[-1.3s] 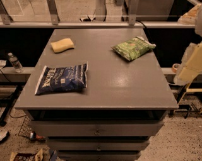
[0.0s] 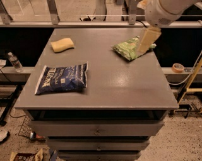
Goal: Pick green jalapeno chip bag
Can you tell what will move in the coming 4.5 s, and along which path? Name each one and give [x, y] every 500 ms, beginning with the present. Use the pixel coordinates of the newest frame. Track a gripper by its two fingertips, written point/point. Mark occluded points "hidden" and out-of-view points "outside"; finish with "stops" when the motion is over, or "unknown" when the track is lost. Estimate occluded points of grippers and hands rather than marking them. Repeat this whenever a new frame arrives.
green jalapeno chip bag: [133, 48] [133, 48] [133, 48] [133, 48] [133, 48] [133, 48] [134, 49] [134, 48] [131, 42] [128, 36]
robot gripper with yellow fingers: [138, 55]/[138, 6] [131, 54]/[133, 14] [128, 55]/[134, 21] [128, 59]/[134, 29] [128, 60]/[134, 35] [128, 61]/[133, 39] [128, 61]/[133, 43] [129, 54]/[132, 46] [127, 45]/[129, 40] [125, 38]/[127, 34]

